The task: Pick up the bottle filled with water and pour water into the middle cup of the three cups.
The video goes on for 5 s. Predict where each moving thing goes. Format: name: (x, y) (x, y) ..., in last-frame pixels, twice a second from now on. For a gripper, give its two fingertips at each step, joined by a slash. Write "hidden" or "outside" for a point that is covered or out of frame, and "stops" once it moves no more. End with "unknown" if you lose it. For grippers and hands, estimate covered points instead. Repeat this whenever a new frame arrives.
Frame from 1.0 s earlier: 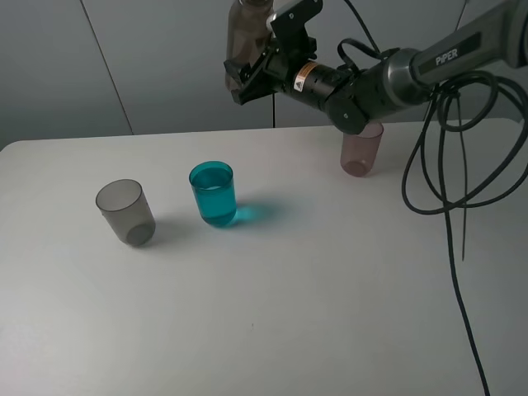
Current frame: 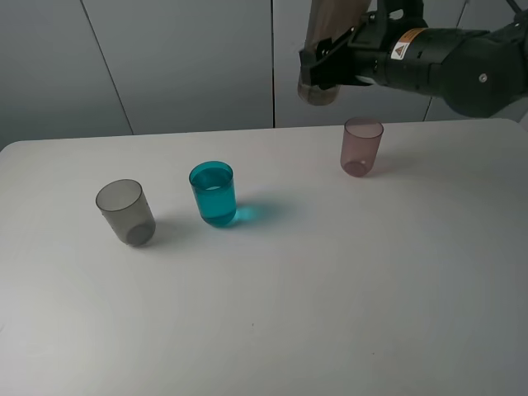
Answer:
brown translucent bottle: (337, 25) (390, 60) (423, 106) (417, 141) (411, 154) (407, 163) (403, 172) stops
black robot gripper: (306, 52)/(343, 48) (364, 78)/(398, 76) (392, 128)/(427, 125) (381, 168)/(418, 162) (375, 181)/(413, 174) (373, 188)/(411, 182) (371, 196)/(409, 189) (370, 196)/(408, 190) (368, 199)/(412, 189) (365, 204)/(419, 187) (369, 203)/(423, 186)

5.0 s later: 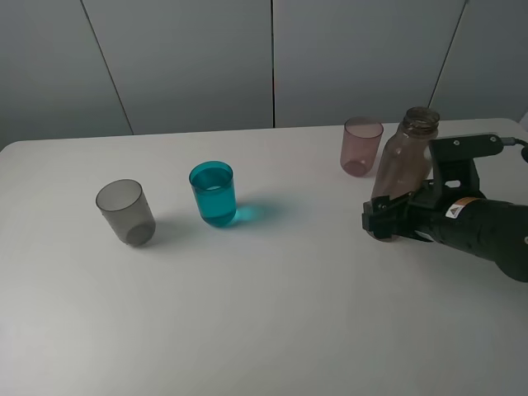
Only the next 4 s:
black robot gripper: (369, 203)/(423, 186) (381, 213)/(436, 195) (412, 181)/(444, 149) outside outside outside outside outside outside

